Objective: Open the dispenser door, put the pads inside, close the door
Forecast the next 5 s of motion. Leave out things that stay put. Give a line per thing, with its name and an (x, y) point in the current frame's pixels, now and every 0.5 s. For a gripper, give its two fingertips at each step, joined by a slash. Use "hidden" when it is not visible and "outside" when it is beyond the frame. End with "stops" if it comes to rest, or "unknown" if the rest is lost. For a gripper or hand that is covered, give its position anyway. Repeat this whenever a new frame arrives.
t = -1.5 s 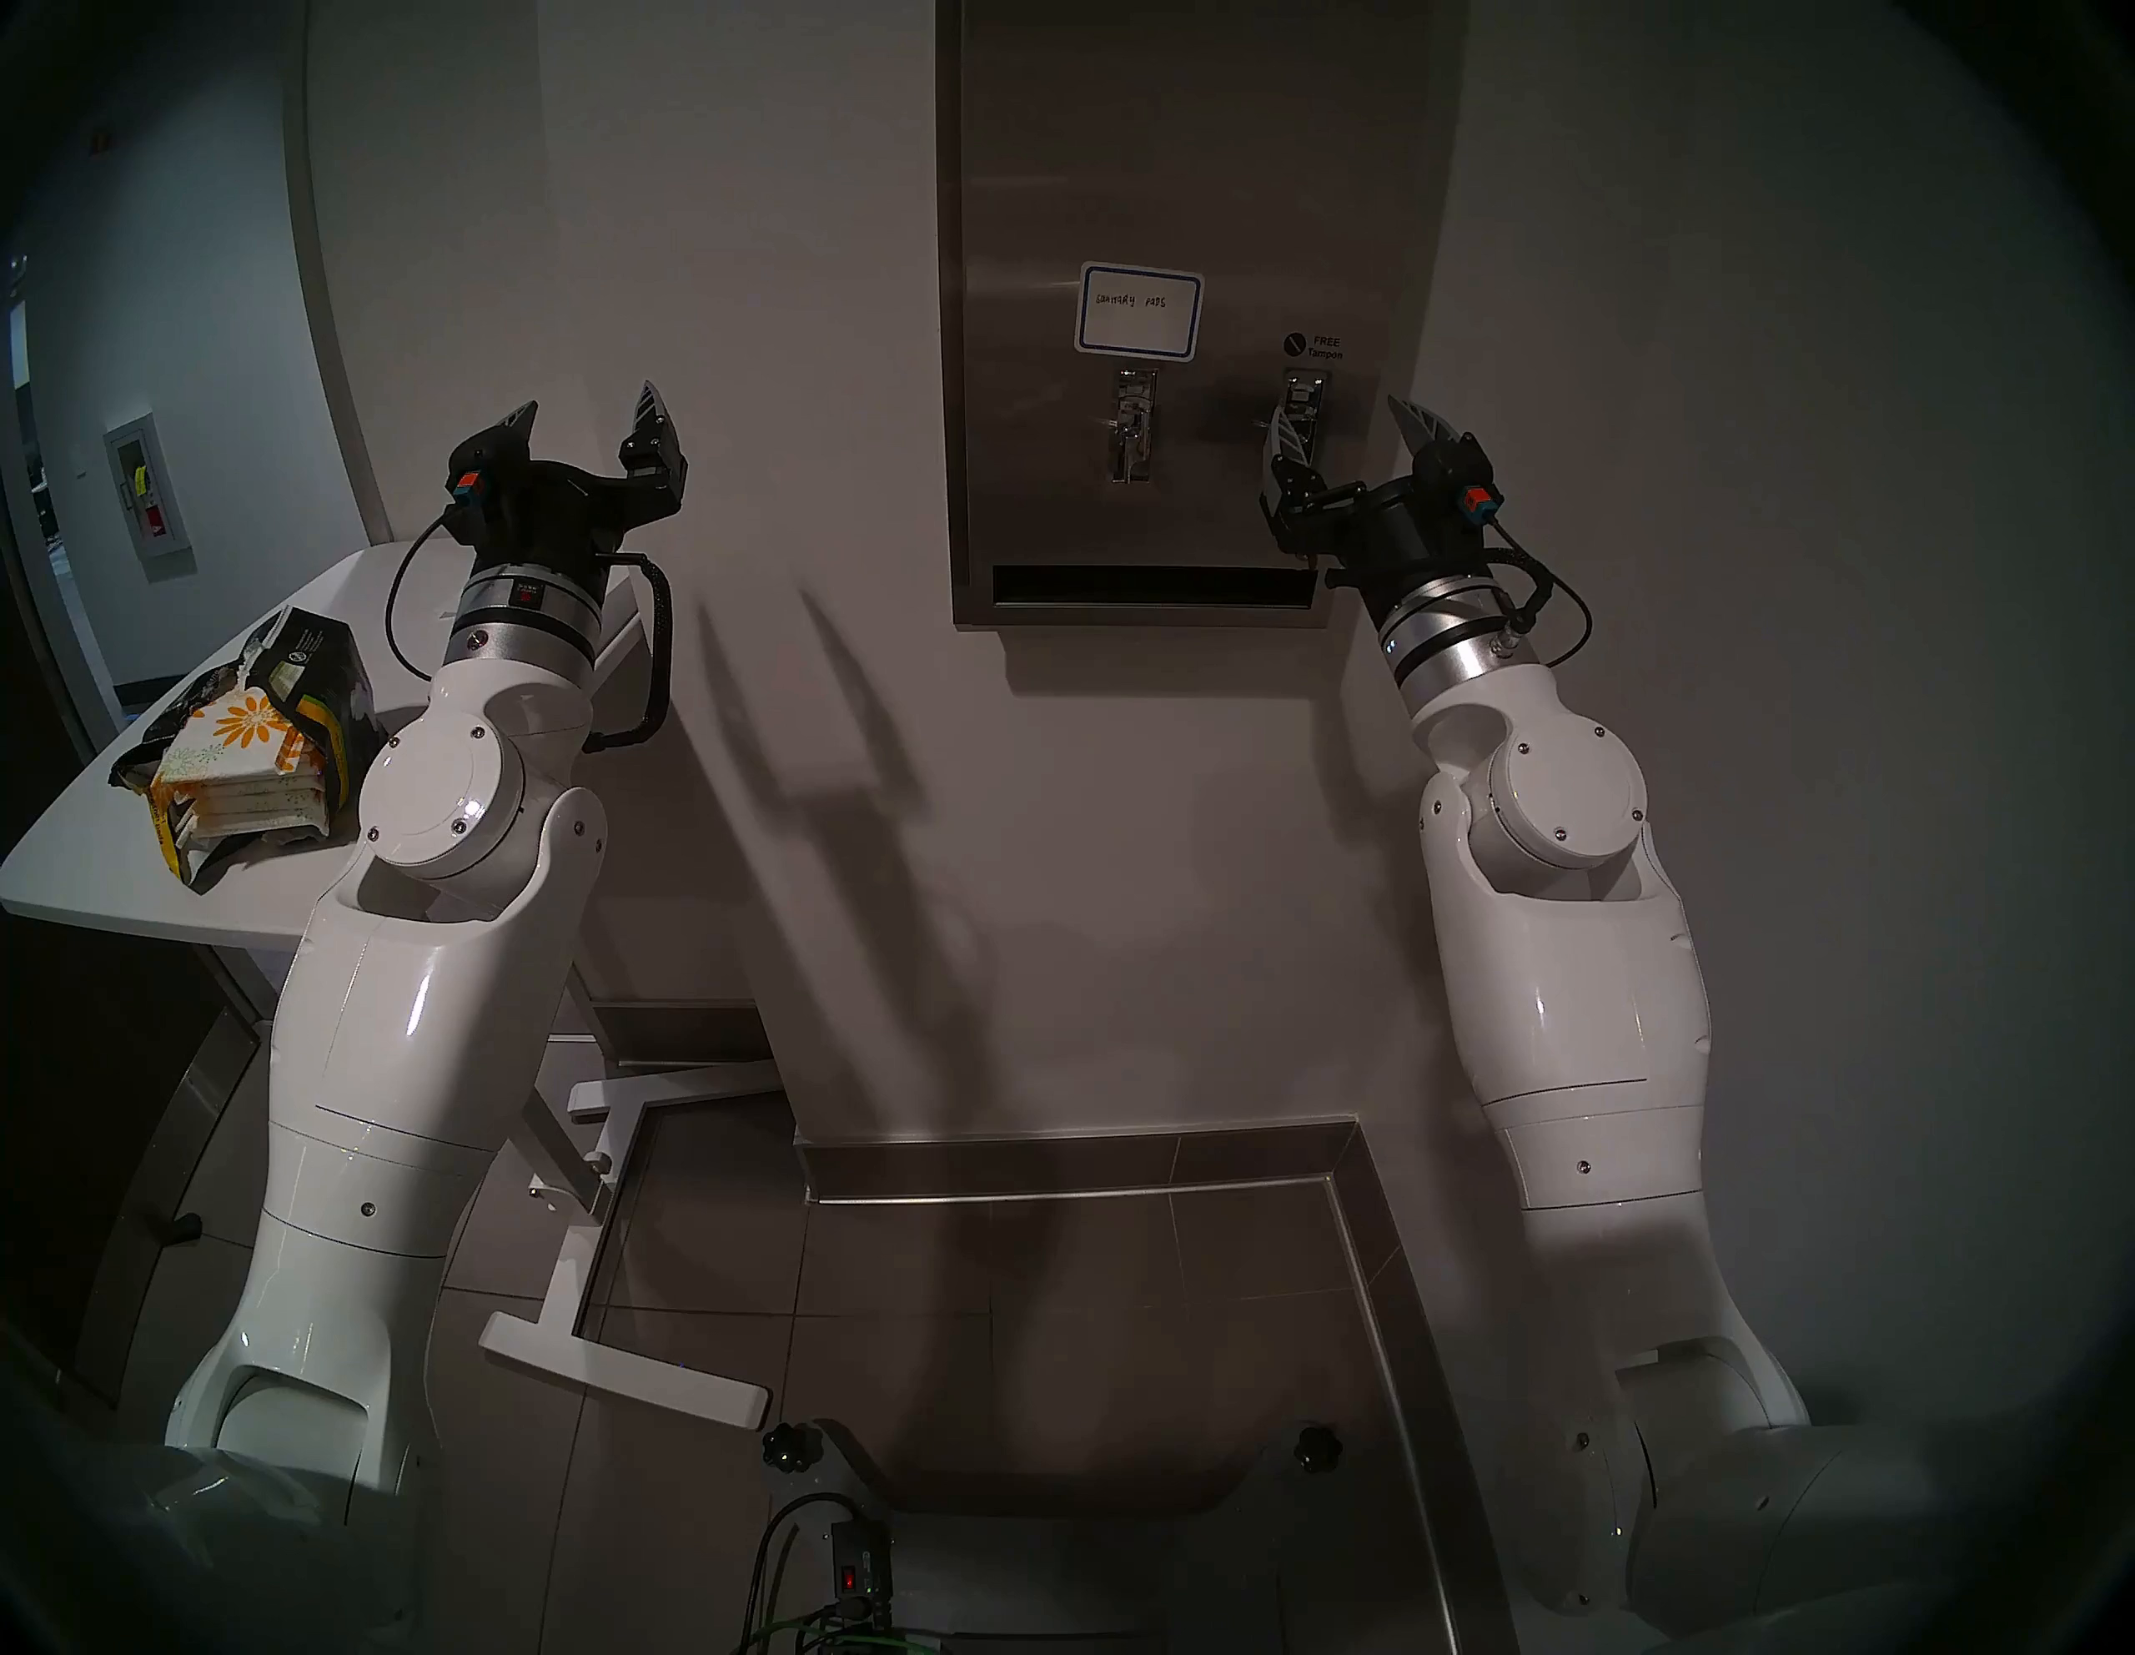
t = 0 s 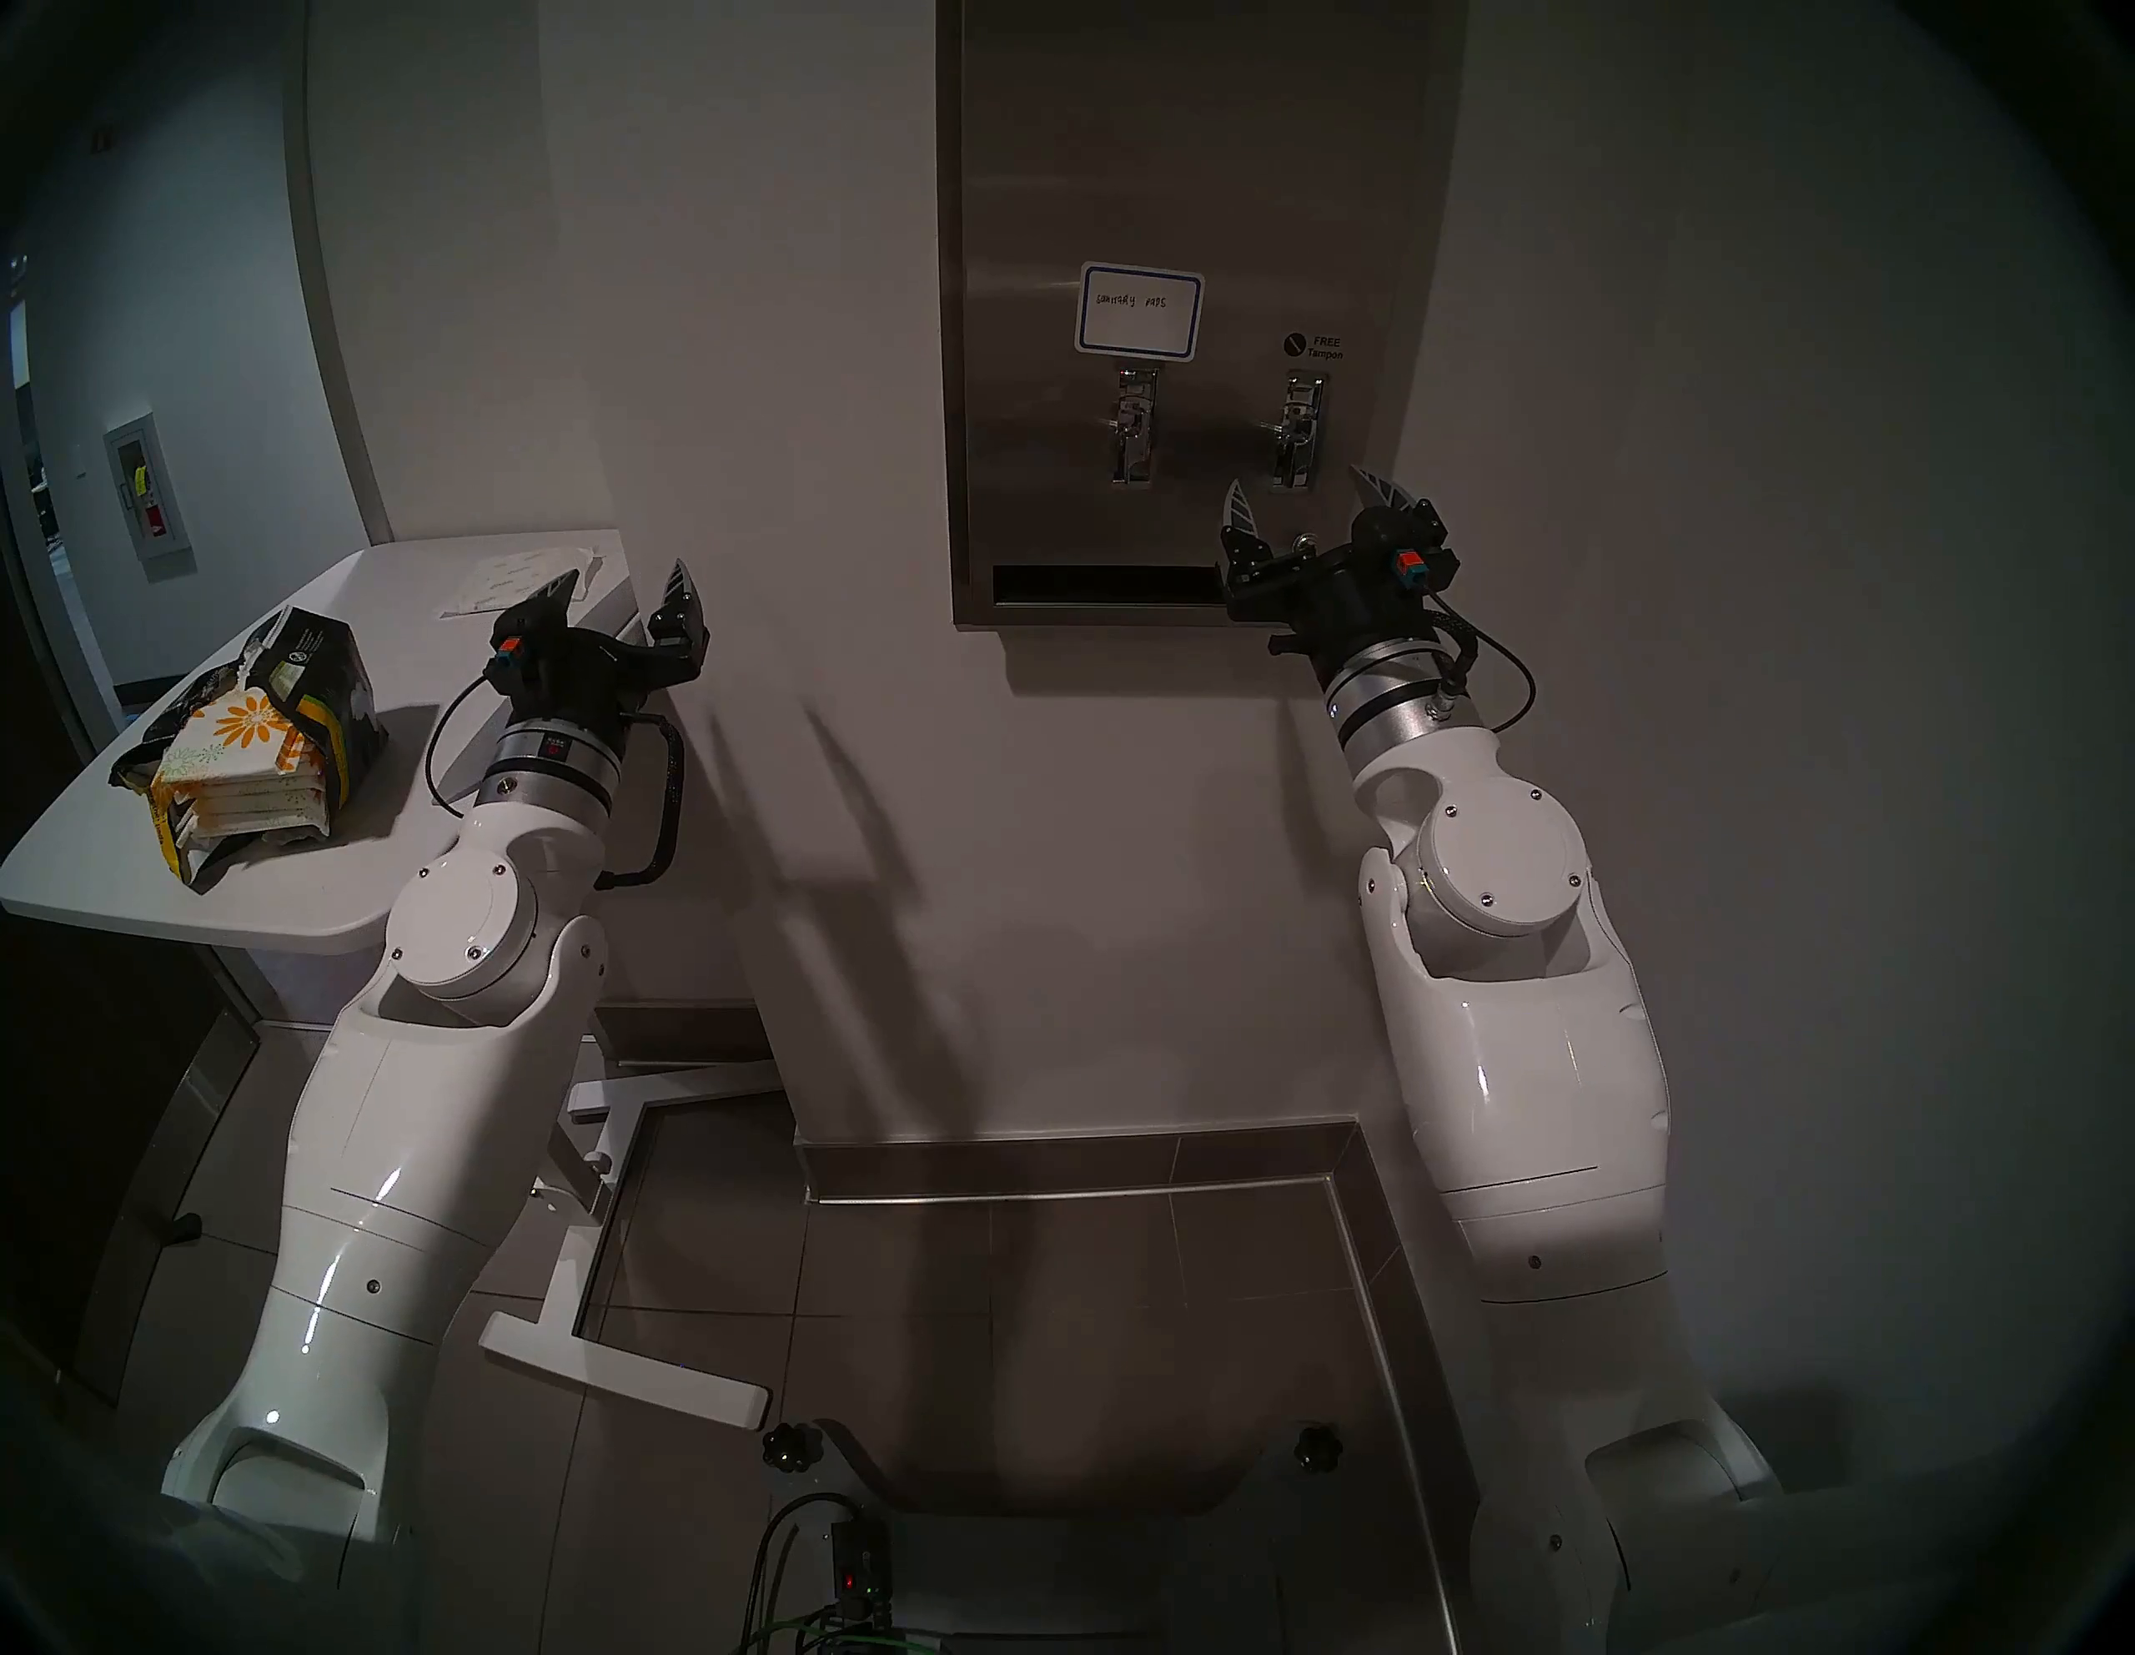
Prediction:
robot's left gripper: (559, 603)/(663, 594) (583, 628)/(683, 617) (613, 684)/(709, 676) (650, 735)/(747, 733) (637, 769)/(732, 767) (679, 782)/(772, 785) (676, 774)/(771, 777) stops
robot's right gripper: (1371, 506)/(1258, 521) (1367, 513)/(1254, 528) (1377, 514)/(1263, 528) (1380, 533)/(1268, 546) (1374, 538)/(1263, 552) (1379, 539)/(1269, 551) (1376, 557)/(1269, 568) (1368, 588)/(1266, 598) (1376, 574)/(1273, 583) (1366, 579)/(1264, 588) (1337, 584)/(1280, 589)

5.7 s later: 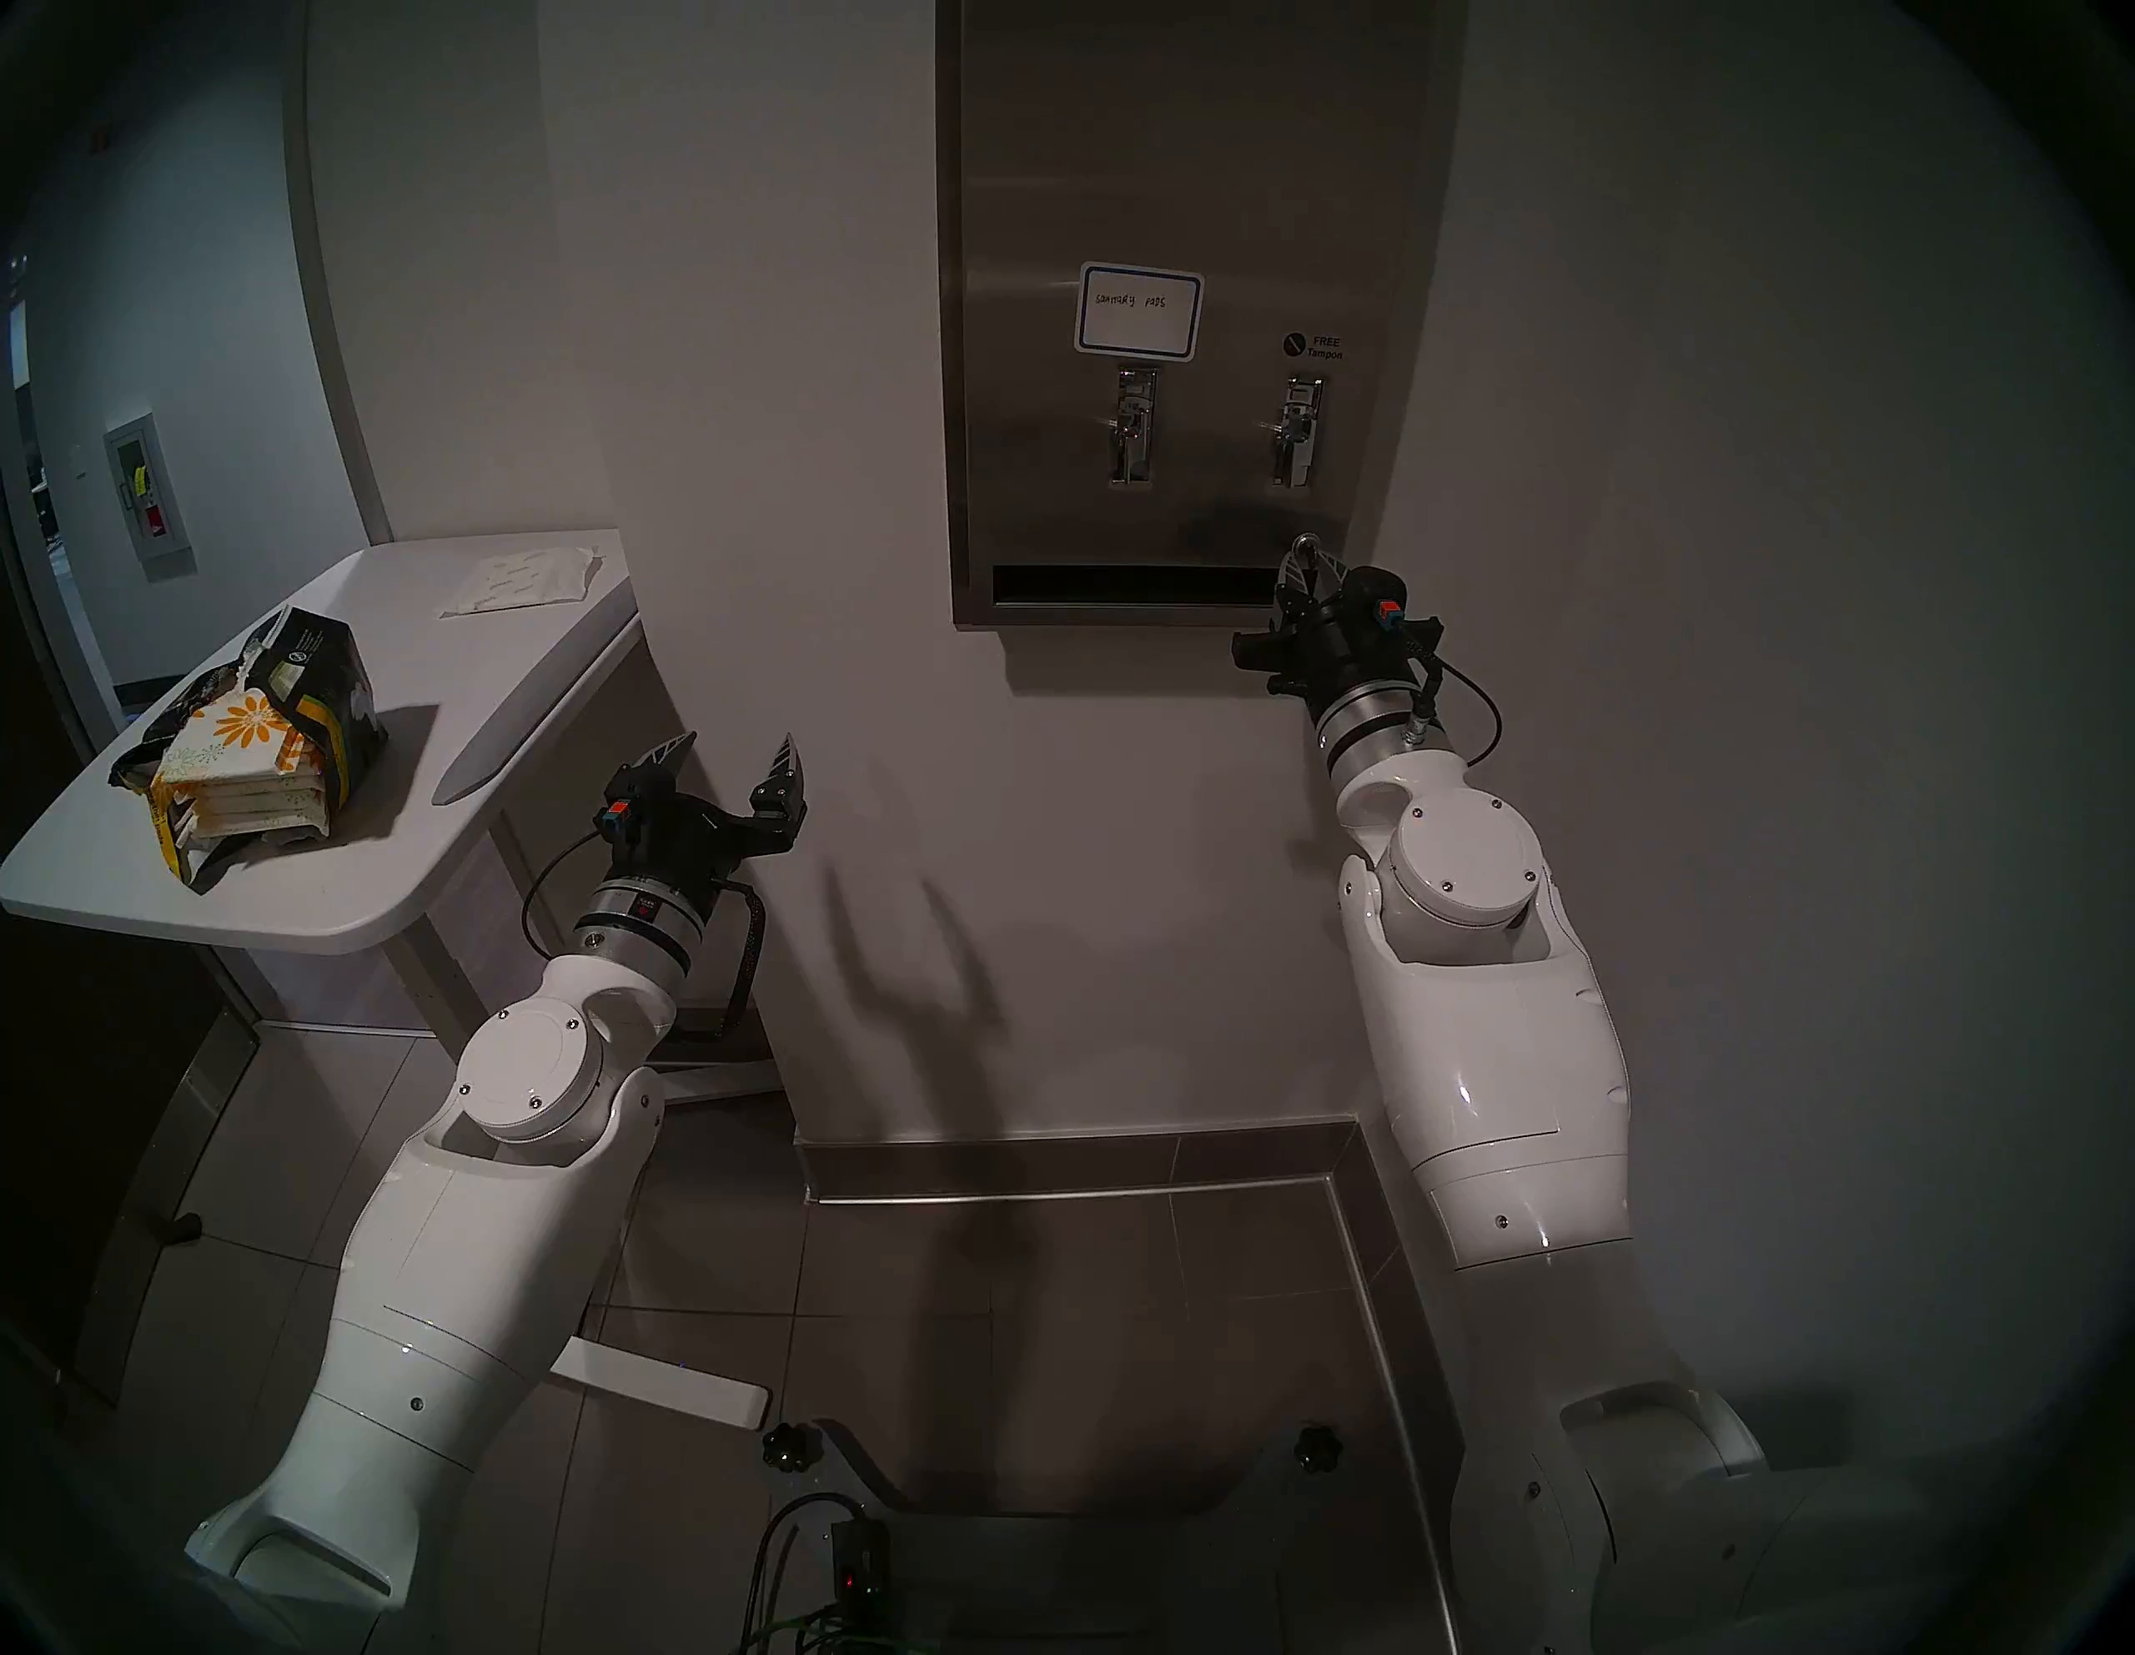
robot's right gripper: (1335, 583)/(1296, 586) (1334, 587)/(1306, 589) (1321, 586)/(1318, 586) (1318, 596)/(1316, 596) (1314, 613)/(1311, 613) (1311, 624)/(1308, 624) (1313, 629)/(1310, 629) (1317, 635)/(1314, 636) (1355, 571)/(1228, 607) (1378, 524)/(1248, 562) (1463, 479)/(1329, 515)

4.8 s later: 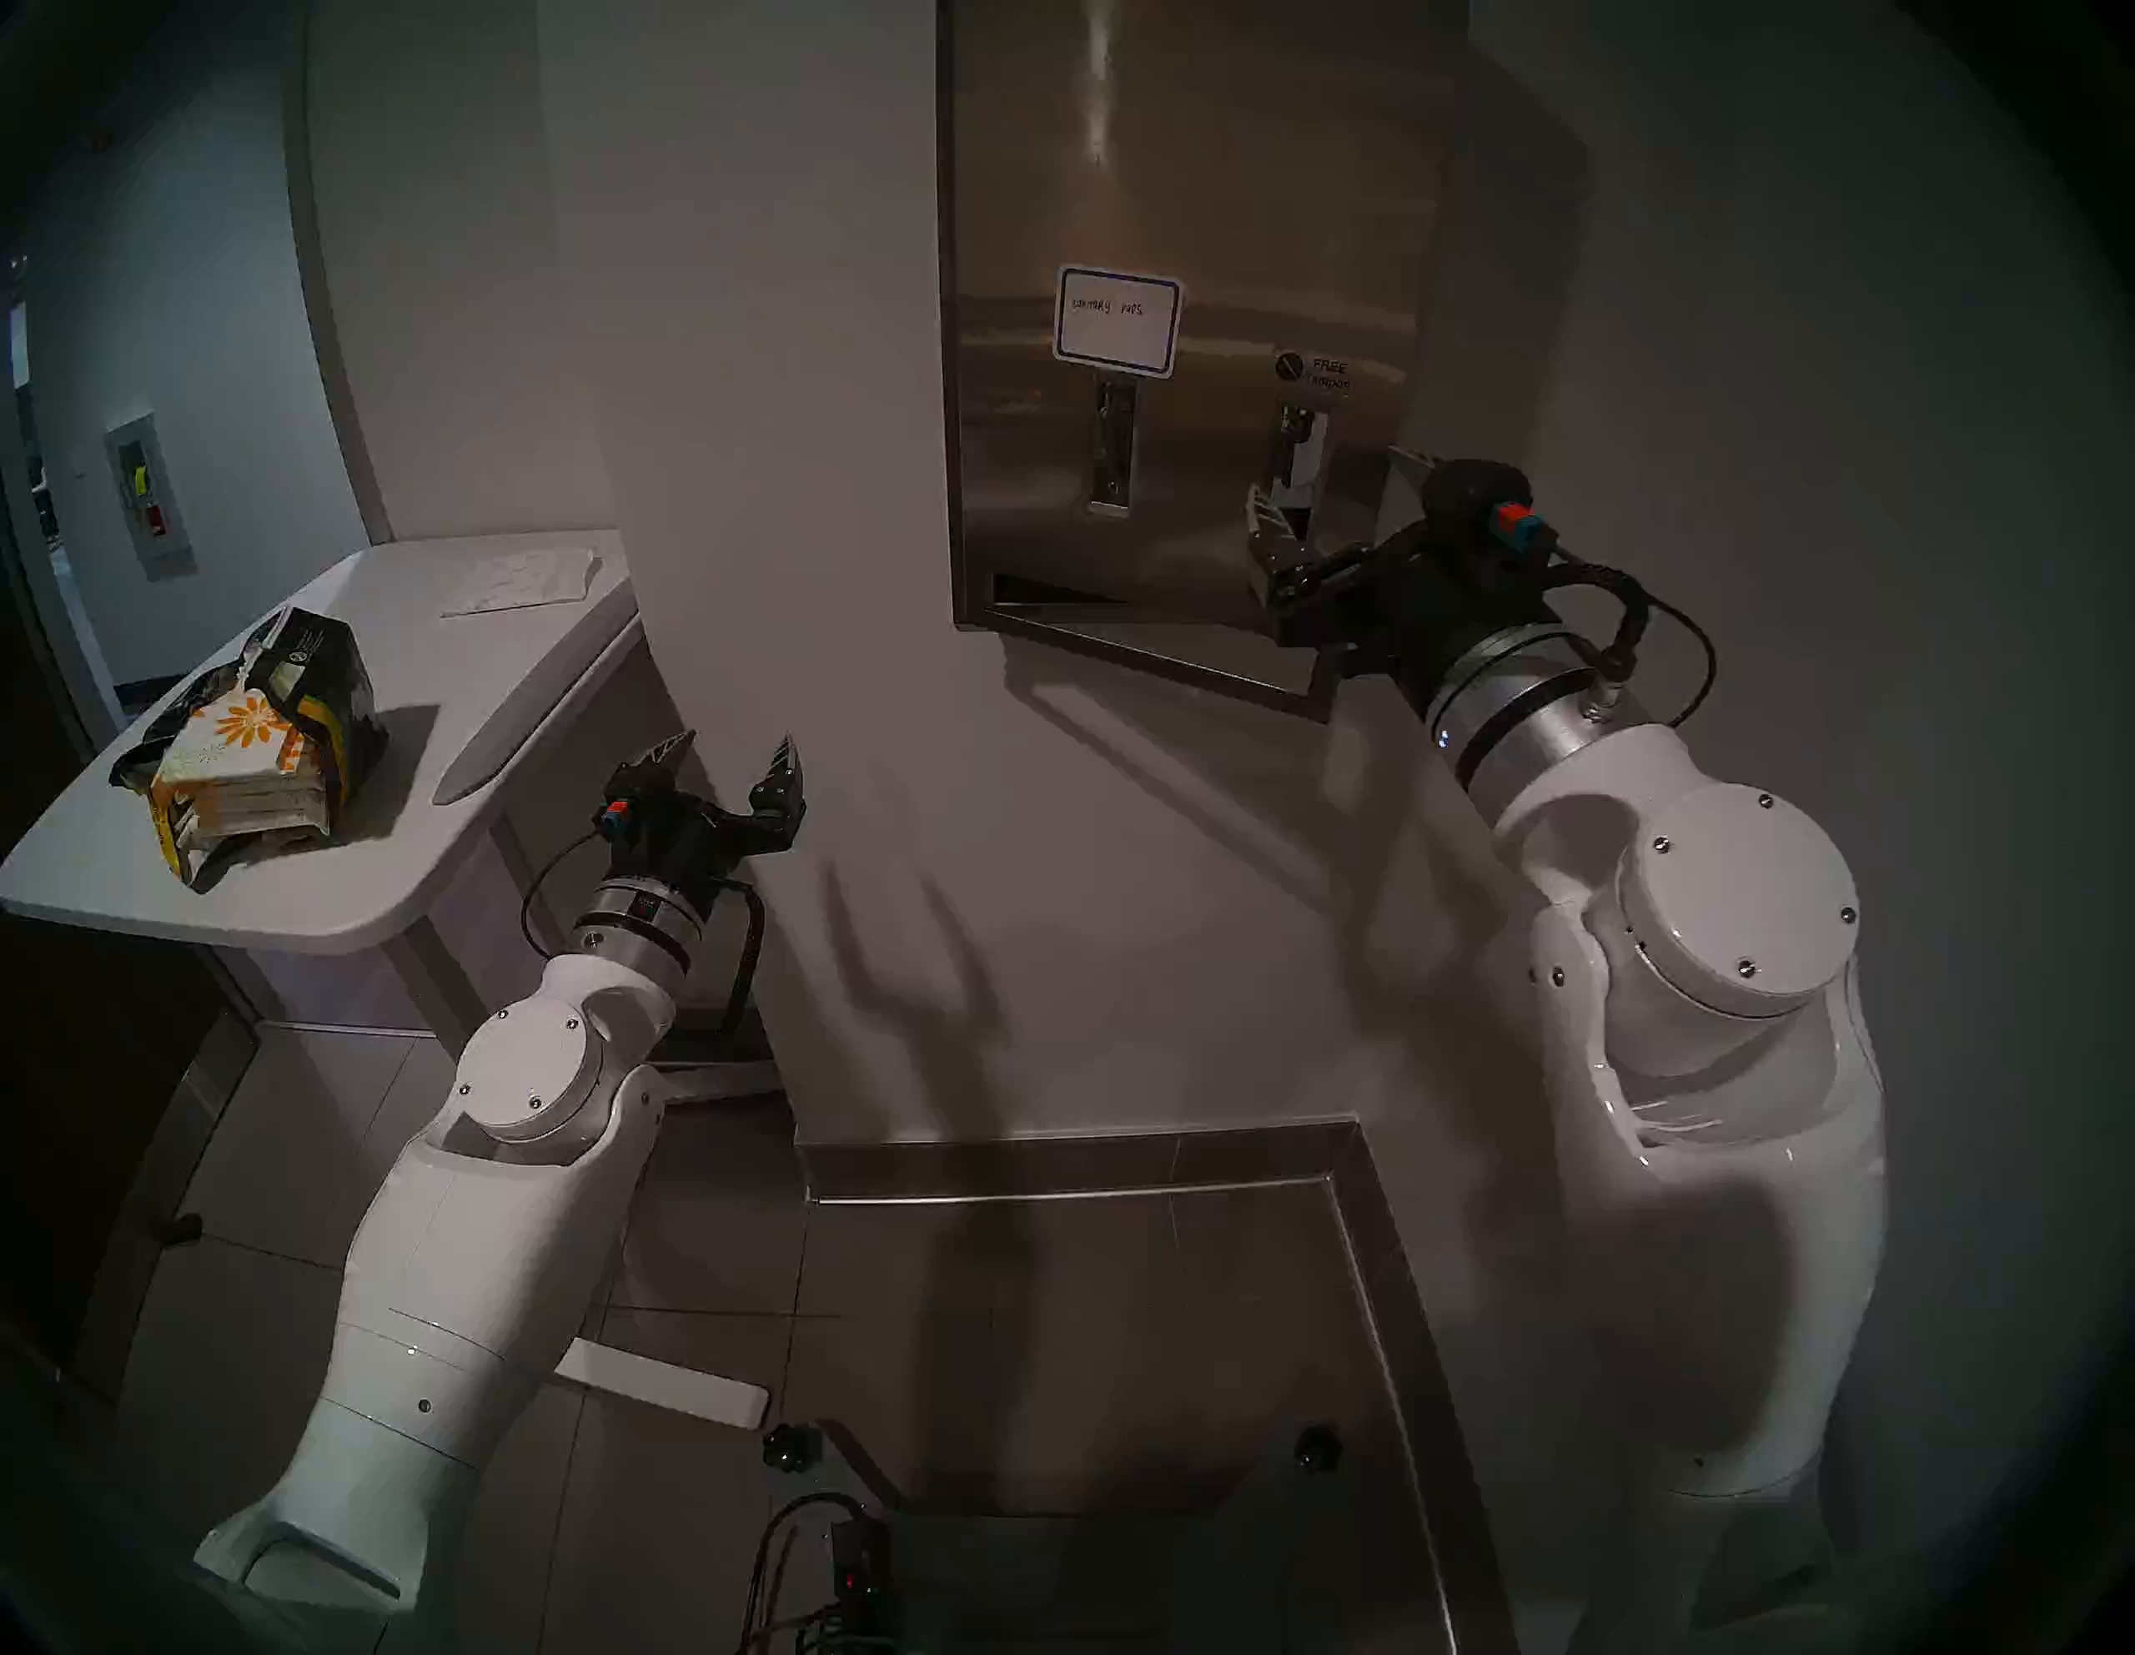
stainless steel dispenser door: (1188, 320) (1191, 317) (1191, 314) (1191, 311) (1191, 310) (1174, 327) (1123, 344) (1049, 360) (1013, 369) (1034, 367) (987, 380)
robot's right gripper: (1429, 490)/(1294, 528) (1437, 507)/(1434, 508) (1445, 595)/(1442, 596) (1444, 604)/(1441, 605) (1401, 577)/(1398, 578) (1382, 555)/(1380, 557) (1430, 558)/(1428, 560) (1395, 577)/(1393, 579) (1288, 570)/(1286, 572) (1179, 527)/(1178, 529) (1074, 506)/(1073, 509)

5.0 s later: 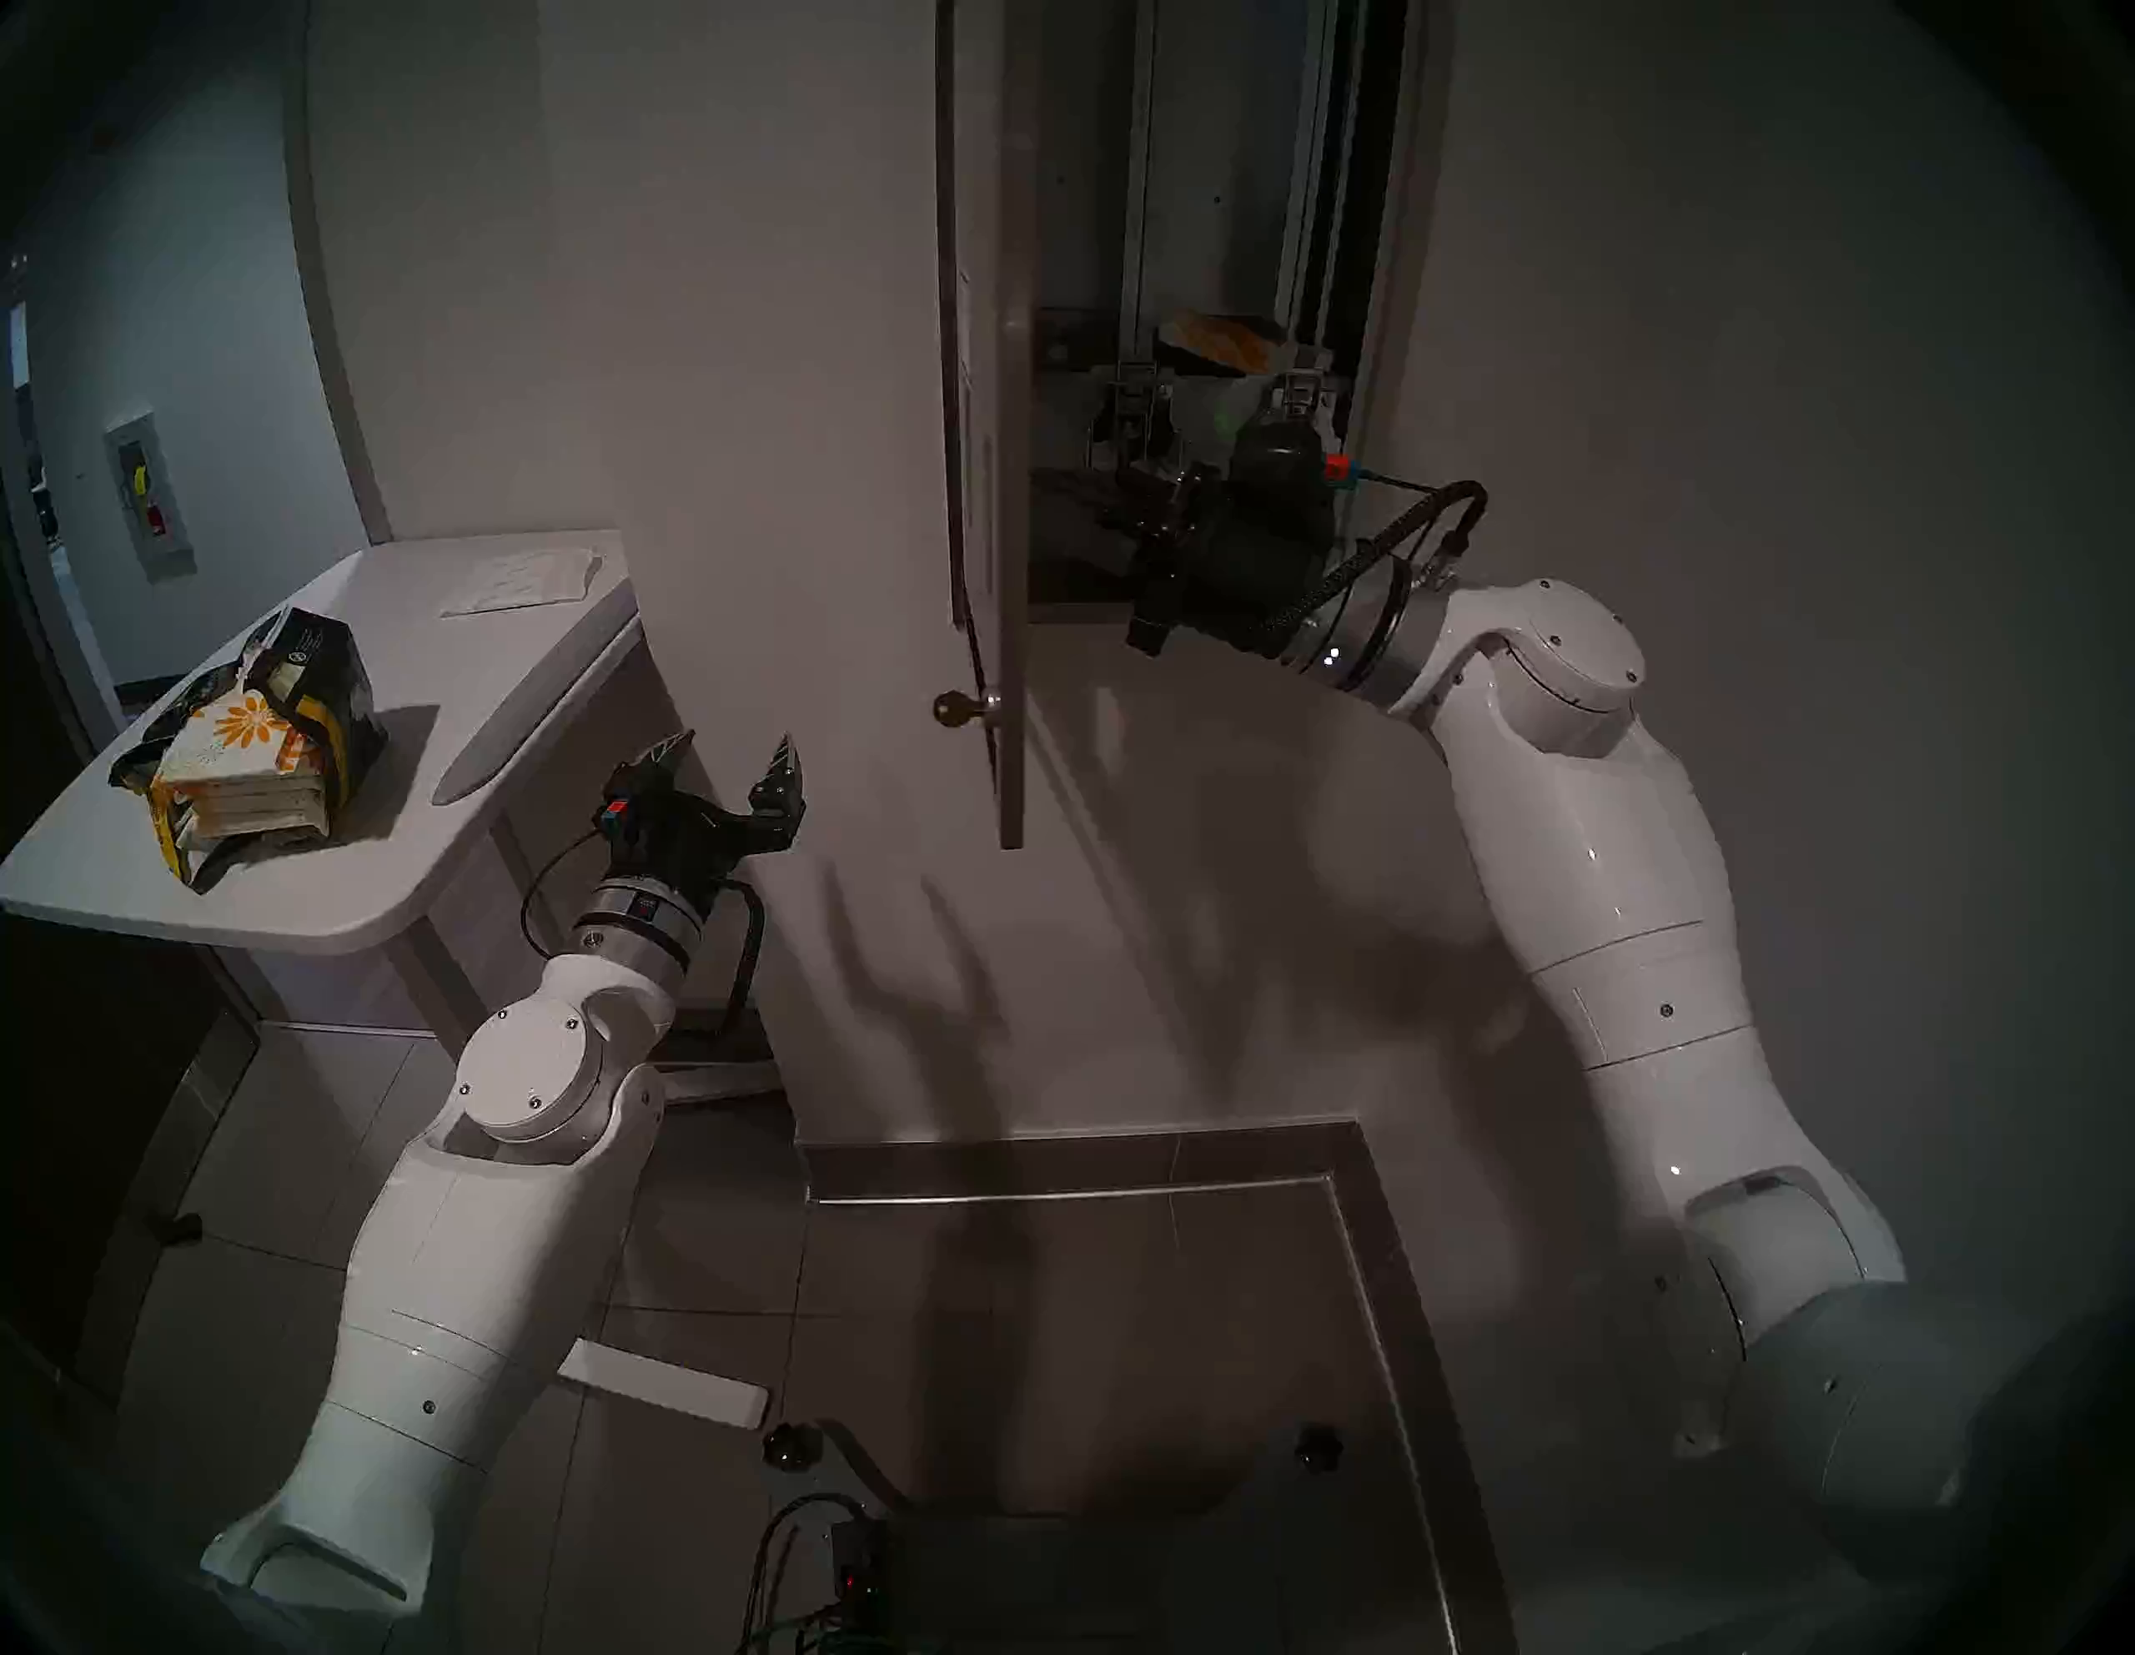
stainless steel dispenser door: (987, 380) (891, 377) (794, 360) (765, 351) (741, 337) stops
robot's right gripper: (1074, 506)/(1073, 509) (979, 492)/(978, 494) (862, 418)/(861, 420) (830, 356)/(829, 358) (841, 299)/(839, 300) (829, 282)/(827, 284) (815, 281)/(814, 284) (801, 282)/(799, 284) (796, 280)/(794, 282) (852, 274)/(850, 276) (821, 311)/(819, 314)

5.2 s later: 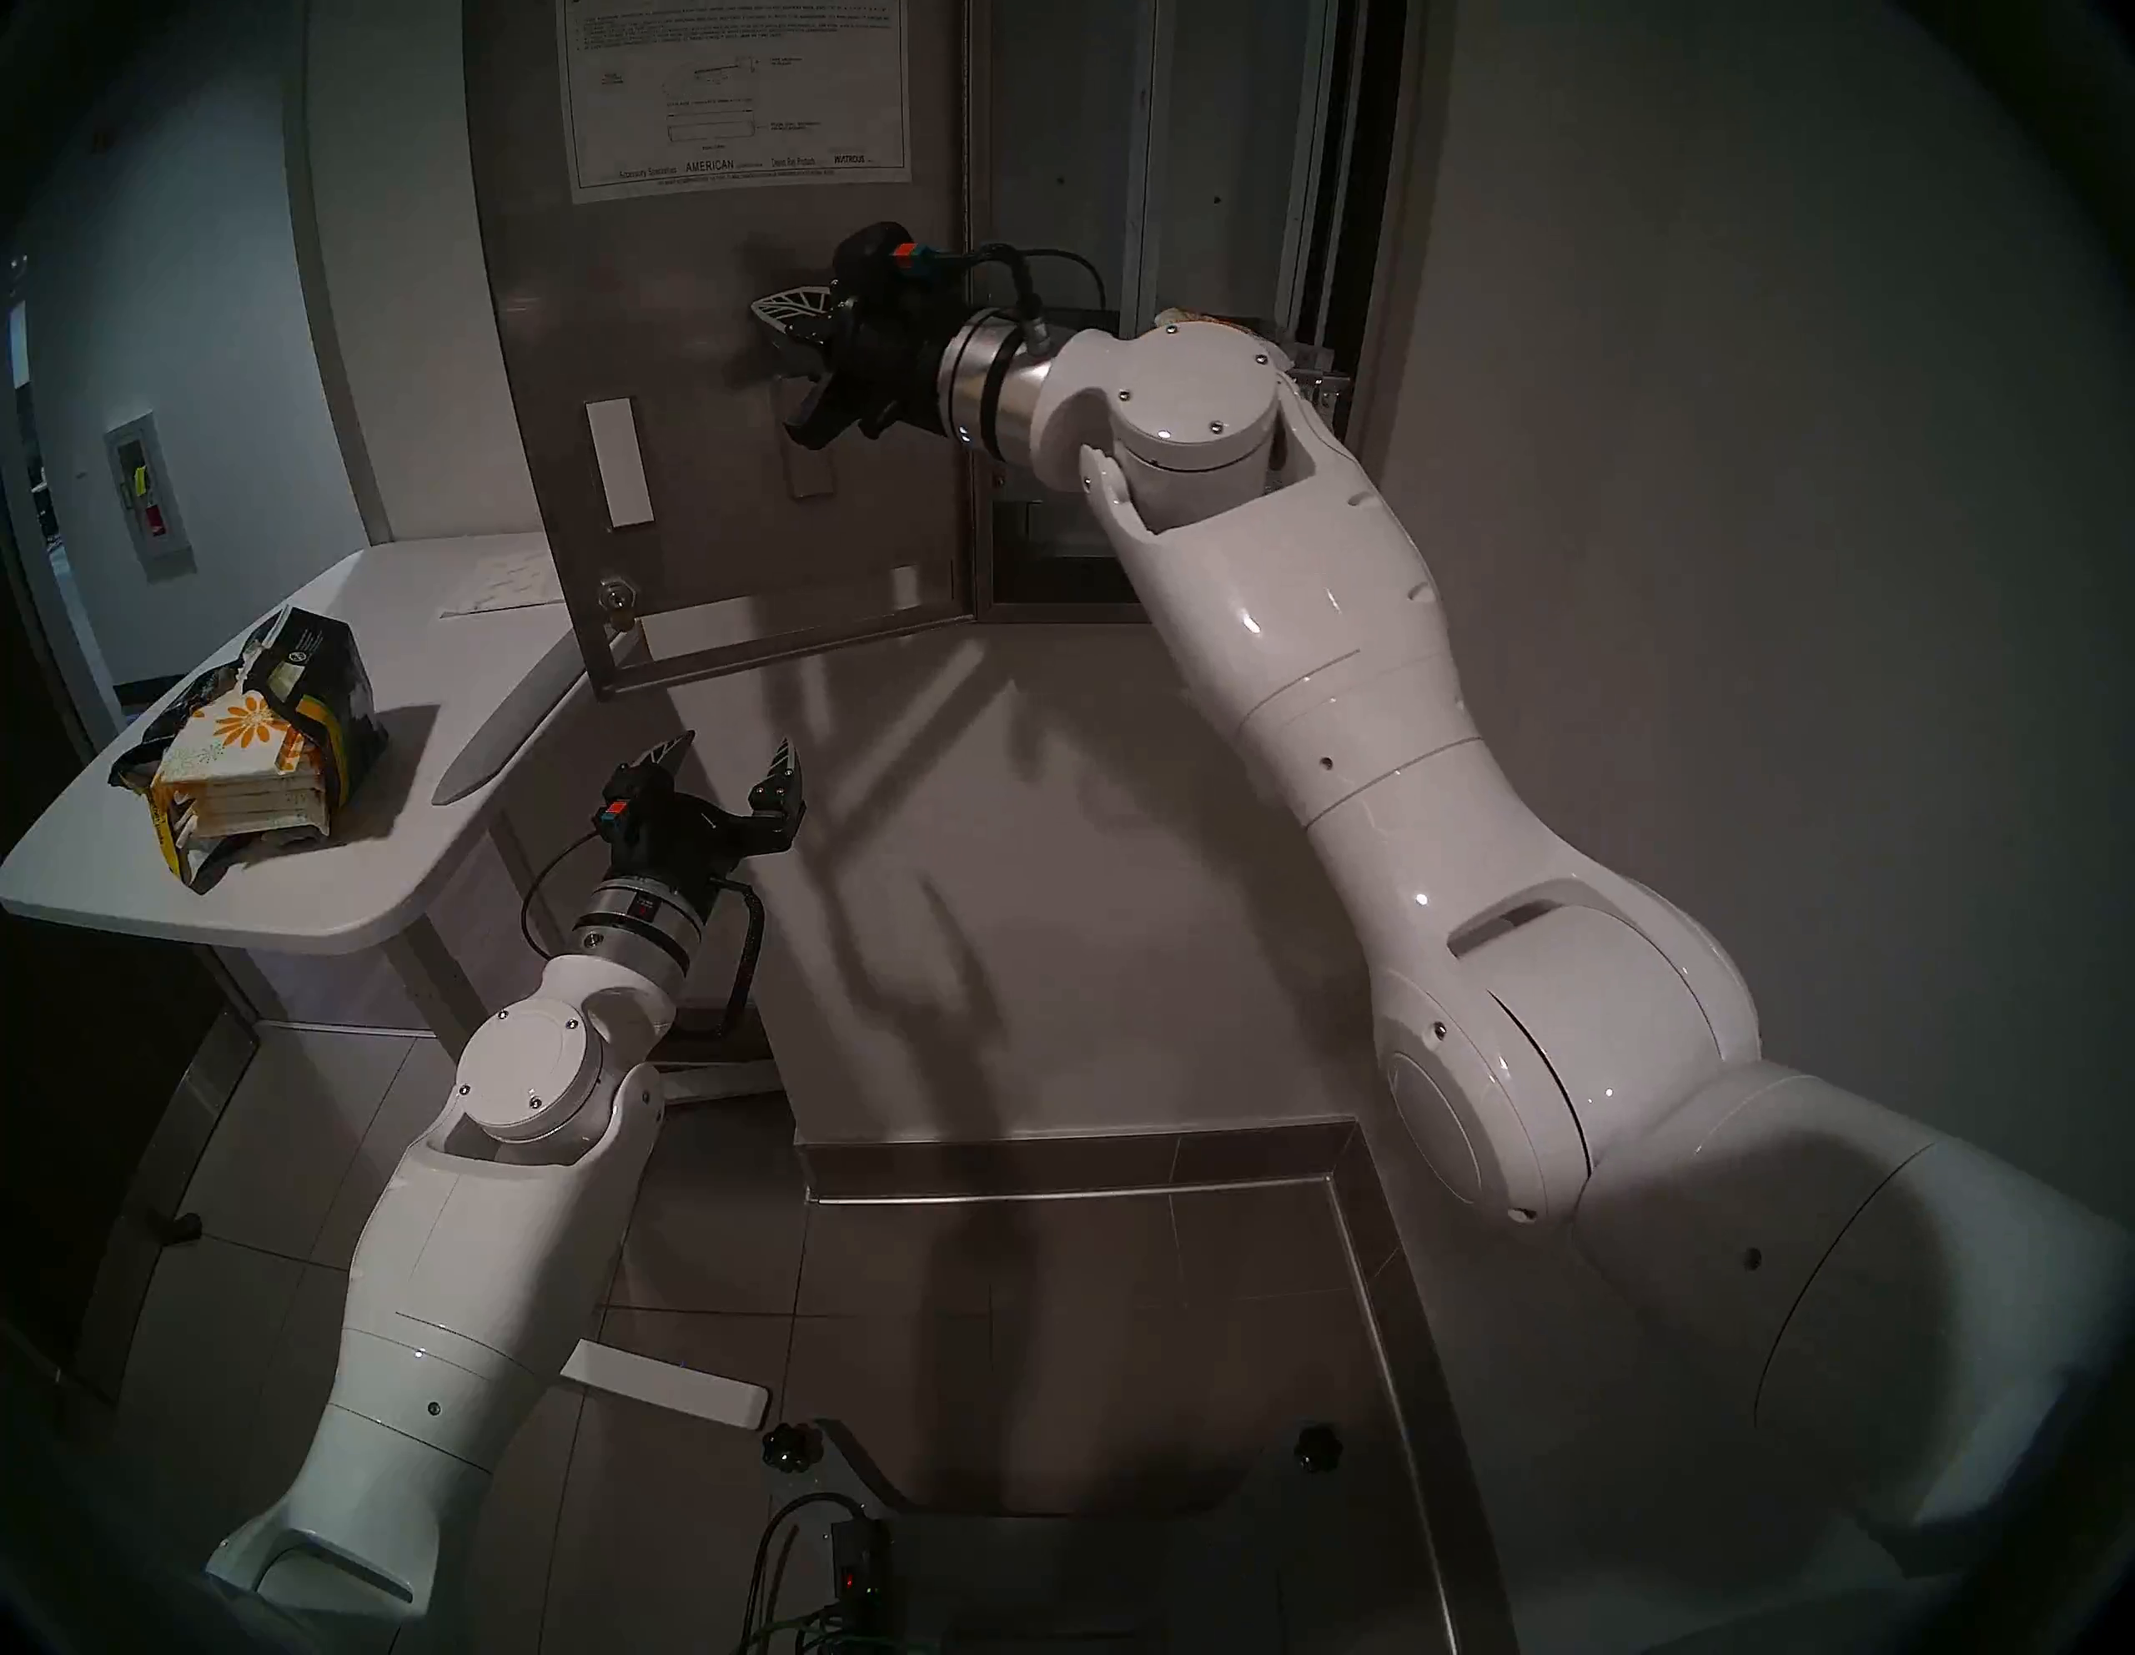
robot's right gripper: (802, 315)/(800, 317) (771, 301)/(769, 303) (752, 287)/(750, 289) (730, 208)/(728, 211) (821, 116)/(819, 118) outside outside (1526, 27)/(1524, 26) (1620, 199)/(1617, 199) (1599, 406)/(1596, 406) (1534, 554)/(1531, 554)

